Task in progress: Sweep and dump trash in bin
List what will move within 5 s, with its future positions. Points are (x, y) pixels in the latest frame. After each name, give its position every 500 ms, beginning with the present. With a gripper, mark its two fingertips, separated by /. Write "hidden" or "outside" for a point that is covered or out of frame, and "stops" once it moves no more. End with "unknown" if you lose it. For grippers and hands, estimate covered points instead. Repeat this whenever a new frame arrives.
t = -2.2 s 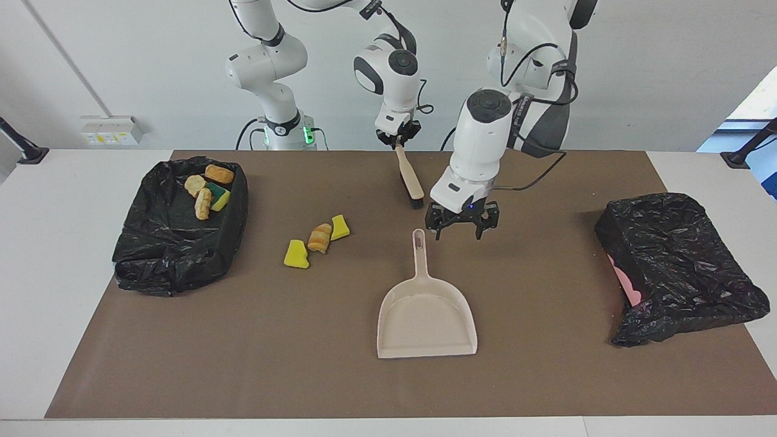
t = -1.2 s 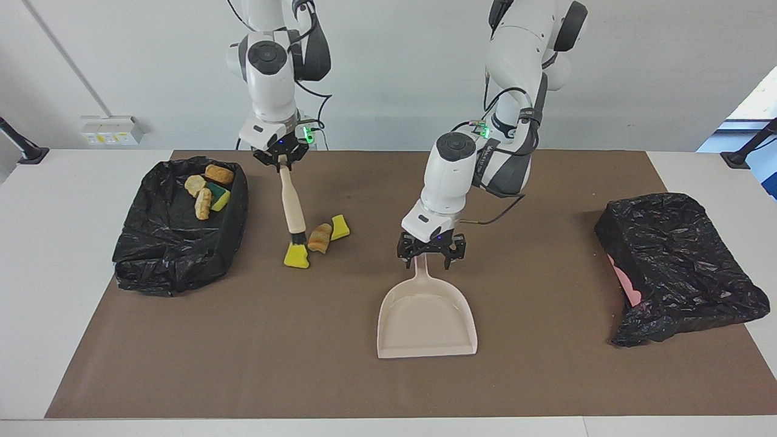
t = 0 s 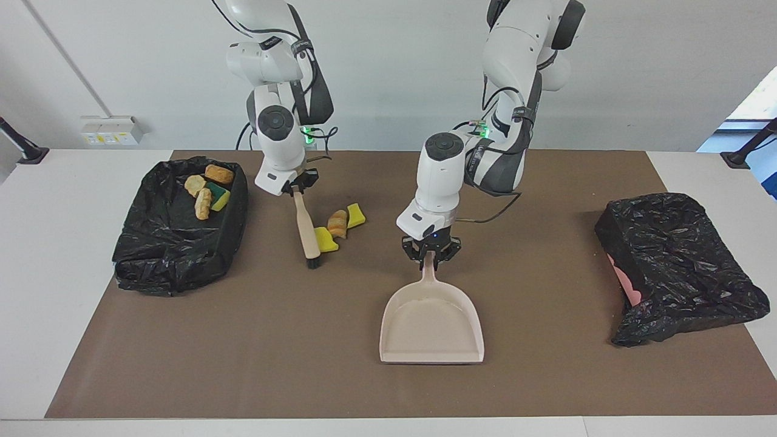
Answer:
beige hand brush: (307, 229) (295, 213) (291, 199) (317, 202) (338, 210) (363, 213) (398, 206) (397, 190) (378, 183) (407, 194) (385, 178)
beige dustpan: (431, 317) (444, 301) (461, 278) (458, 248) (443, 231) (436, 226) stops
larger yellow sponge piece: (324, 240) (325, 240) (326, 240) (331, 242) (354, 243) (383, 247) (419, 247) (431, 242) stops
small croissant: (338, 225) (341, 221) (341, 221) (343, 221) (355, 221) (383, 224) (421, 225) (436, 225) stops
smaller yellow sponge piece: (354, 216) (358, 212) (358, 212) (359, 211) (364, 205) (376, 204) (396, 205) (400, 207) (408, 205) (427, 204) (421, 205)
robot's left gripper: (422, 268)/(434, 268) (459, 247)/(471, 251) (503, 237)/(510, 246) (501, 219)/(506, 229) (481, 208)/(484, 217) stops
robot's right gripper: (294, 194)/(302, 192) (289, 173)/(298, 173) (290, 162)/(299, 163) (317, 169)/(325, 170) (336, 176)/(344, 176) (354, 186)/(363, 185) (392, 178)/(400, 176) (384, 150)/(393, 147) (359, 157)/(367, 155) (399, 167)/(407, 165) (380, 146)/(389, 145)

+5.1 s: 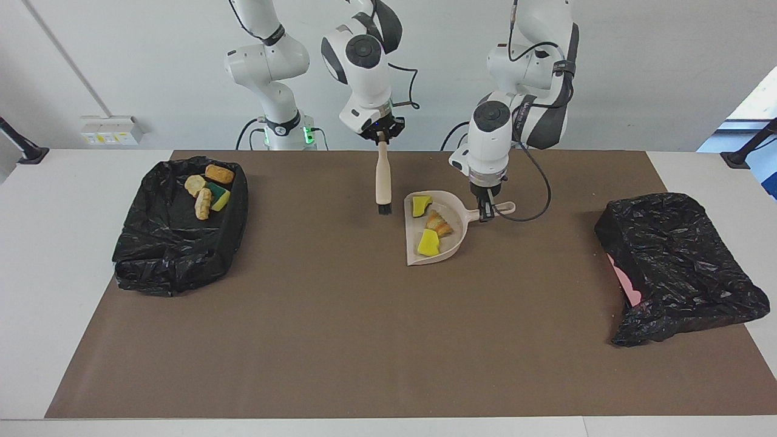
beige dustpan: (438, 225) (468, 226) (504, 229) (535, 235) (560, 241) (607, 248) (666, 246) (706, 237) (729, 232) (733, 227) (737, 224)
larger yellow sponge piece: (427, 243) (455, 244) (496, 247) (531, 253) (563, 258) (615, 266) (678, 261) (715, 251) (725, 246) (672, 258) (675, 256)
small croissant: (439, 225) (468, 226) (505, 228) (536, 232) (561, 238) (606, 244) (661, 240) (698, 230) (714, 224) (670, 231) (674, 235)
smaller yellow sponge piece: (420, 205) (448, 204) (479, 208) (504, 216) (527, 222) (569, 231) (621, 231) (660, 224) (681, 218) (646, 223) (649, 221)
robot's left gripper: (481, 212)/(483, 221) (514, 215)/(516, 224) (555, 210)/(559, 219) (583, 210)/(589, 219) (608, 212)/(616, 220) (651, 219)/(661, 228) (696, 209)/(709, 216) (763, 194)/outside outside outside outside
robot's right gripper: (378, 142)/(387, 142) (377, 137)/(385, 137) (388, 151)/(396, 151) (388, 151)/(398, 151) (379, 150)/(409, 149) (346, 174)/(380, 173) (273, 187)/(311, 186) (197, 166)/(240, 165) (162, 137)/(208, 137) stops

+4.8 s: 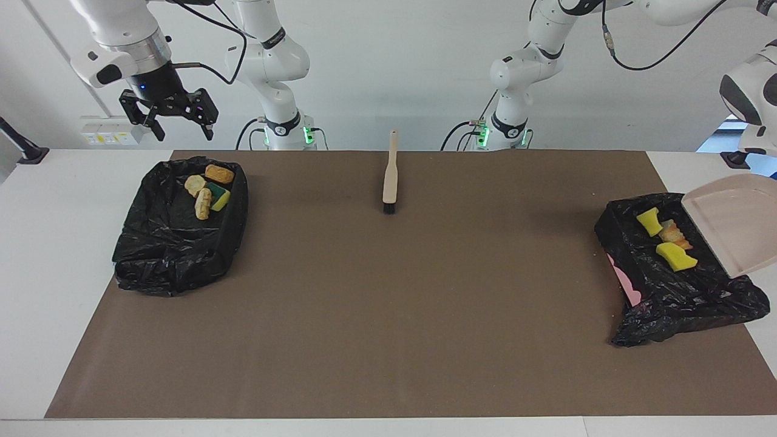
beige dustpan: (745, 222) (720, 228) (658, 257) (571, 282) (490, 295) (438, 293) (409, 297) (394, 302) stops
robot's left gripper: outside outside (697, 208)/(710, 217) (589, 232)/(602, 238) (493, 244)/(505, 246) (429, 240)/(441, 241) (403, 247)/(414, 248) (390, 252)/(401, 253) (385, 254)/(408, 255) (409, 247)/(446, 245) (490, 224)/(530, 224)

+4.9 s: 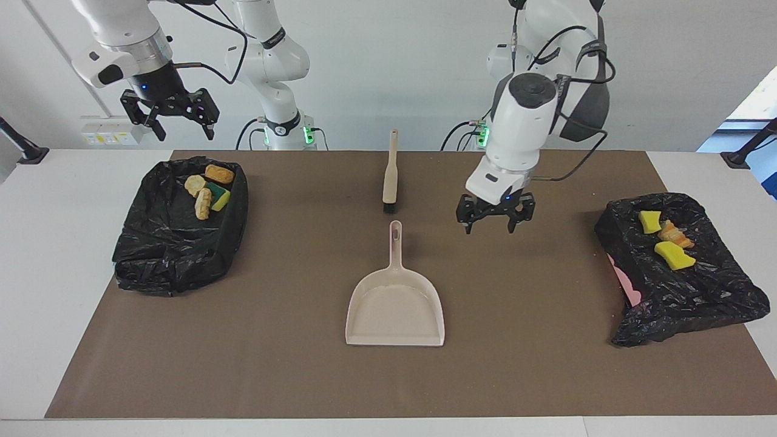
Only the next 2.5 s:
robot's left gripper: (473, 230)/(512, 229) (549, 194)/(592, 196) (596, 155)/(642, 160) (604, 141)/(650, 146) stops

